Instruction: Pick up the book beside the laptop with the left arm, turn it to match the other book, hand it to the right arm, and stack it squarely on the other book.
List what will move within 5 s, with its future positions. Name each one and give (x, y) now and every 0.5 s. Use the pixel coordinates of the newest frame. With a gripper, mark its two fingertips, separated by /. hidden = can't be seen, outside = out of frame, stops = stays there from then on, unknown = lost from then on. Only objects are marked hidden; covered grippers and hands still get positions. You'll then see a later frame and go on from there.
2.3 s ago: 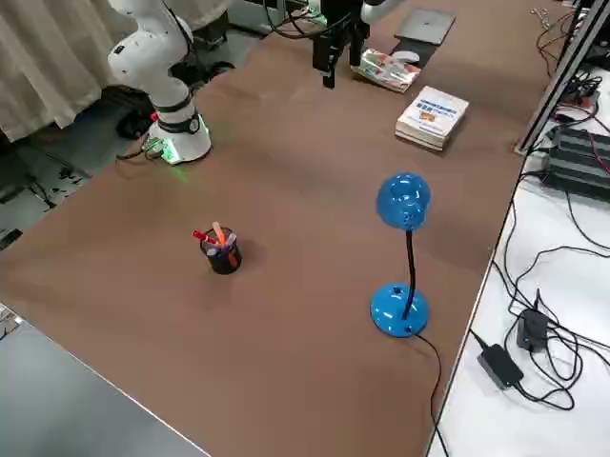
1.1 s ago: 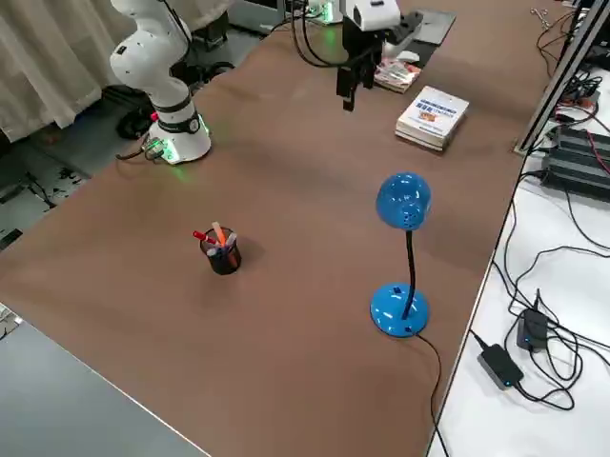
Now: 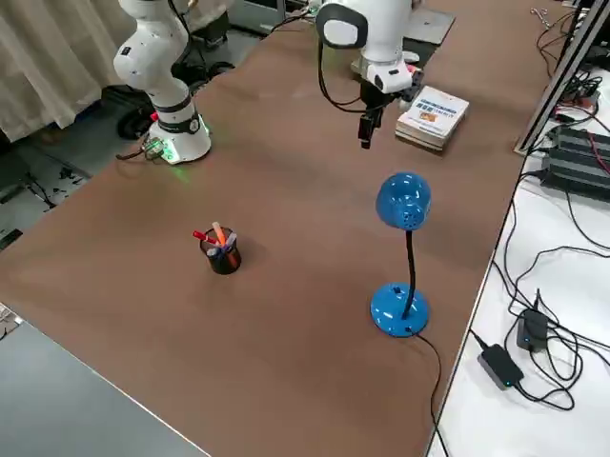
colorful green and red book: (386, 70) (386, 70) (386, 70) (386, 70) (386, 70) (387, 70) (394, 67) (400, 64) (419, 54) (440, 40) (458, 35)
robot's left gripper: (381, 26)/(381, 31) (373, 40)/(374, 45) (377, 45)/(376, 51) (379, 49)/(378, 54) (378, 50)/(376, 55) (376, 52)/(374, 56) (374, 55)/(374, 56) (386, 48)/(386, 50) (402, 29)/(403, 31) (422, 12)/(423, 14) (445, 9)/(447, 11)
robot's right gripper: (366, 146)/(376, 127) (362, 153)/(373, 134) (360, 157)/(372, 137) (365, 156)/(377, 136) (362, 161)/(375, 141) (363, 161)/(376, 141) (368, 158)/(381, 138) (368, 157)/(380, 137) (369, 155)/(381, 135) (367, 148)/(378, 129) (370, 147)/(382, 127)

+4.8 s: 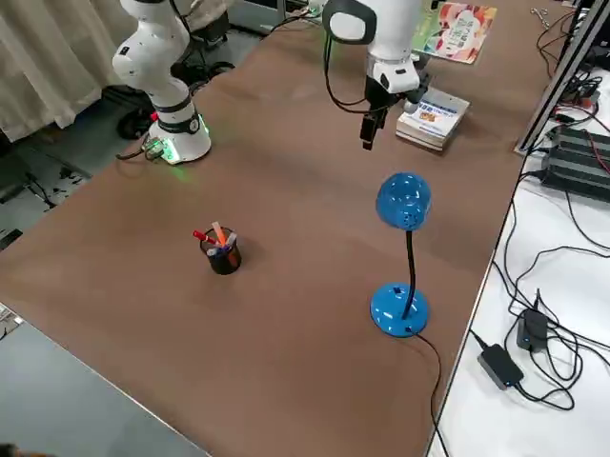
colorful green and red book: (453, 31) (465, 41) (471, 51) (453, 65) (435, 78) (431, 88) (435, 96) (439, 104) (437, 104) (432, 102) (427, 100)
robot's left gripper: (436, 7)/(437, 9) (454, 10)/(455, 12) (466, 25)/(467, 27) (451, 45)/(454, 48) (441, 53)/(444, 56) (445, 61)/(448, 63) (462, 66)/(466, 68) (455, 79)/(460, 82) (451, 81)/(457, 84) stops
robot's right gripper: (368, 147)/(380, 128) (370, 148)/(382, 129) (369, 153)/(381, 134) (361, 166)/(376, 146) (363, 165)/(378, 145) (379, 158)/(391, 144) (393, 143)/(393, 143) (396, 147)/(396, 147) (401, 135)/(401, 135) (410, 119)/(410, 119) (415, 107)/(416, 107)

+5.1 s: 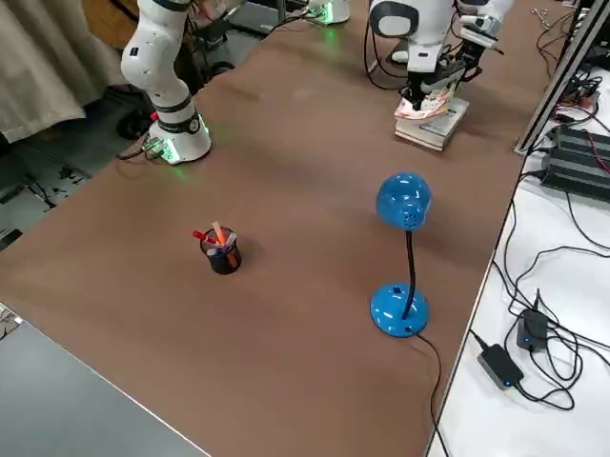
colorful green and red book: (426, 100) (427, 102) (428, 105) (428, 105) (428, 105) (428, 105) (429, 106) (432, 107) stops
robot's left gripper: (449, 85)/(455, 87) (449, 81)/(466, 87) (471, 50)/(497, 56) (481, 18)/(505, 25) outside outside outside outside stops
robot's right gripper: (417, 109)/(417, 109) (424, 110)/(425, 109) (425, 95)/(426, 95) (433, 89)/(434, 88) (441, 101)/(442, 101) (443, 110)/(443, 110) (444, 115)/(444, 115) (446, 120)/(446, 119) (447, 122)/(448, 121) (447, 119)/(447, 119) (445, 94)/(445, 94)

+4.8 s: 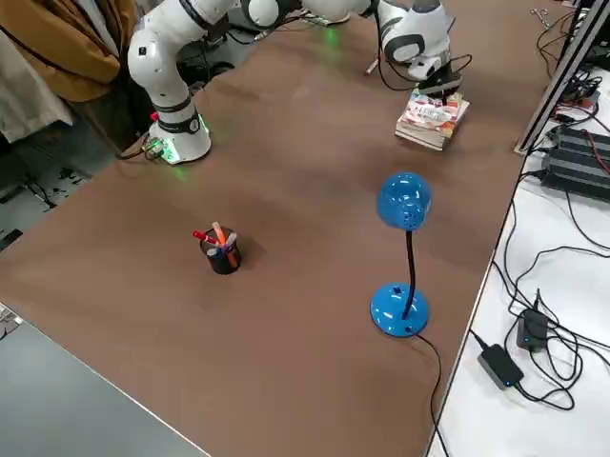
robot's right gripper: (445, 104)/(445, 103) (450, 86)/(450, 86) (453, 93)/(453, 93) (451, 96)/(451, 95) (452, 96)/(452, 95) (453, 96)/(454, 96) (454, 97)/(455, 97) (456, 98)/(456, 98) (456, 98)/(457, 98) (455, 92)/(456, 92) (459, 86)/(460, 86)

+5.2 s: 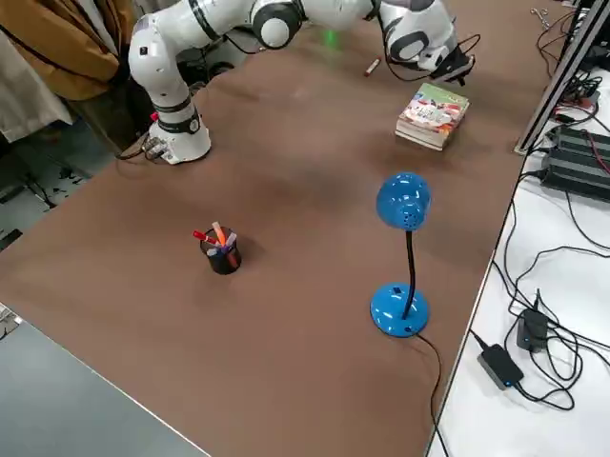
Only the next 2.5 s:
robot's right gripper: (464, 82)/(464, 82) (460, 76)/(463, 75) (442, 83)/(458, 66) (415, 90)/(430, 67) (376, 52)/(393, 34) (355, 59)/(377, 39)

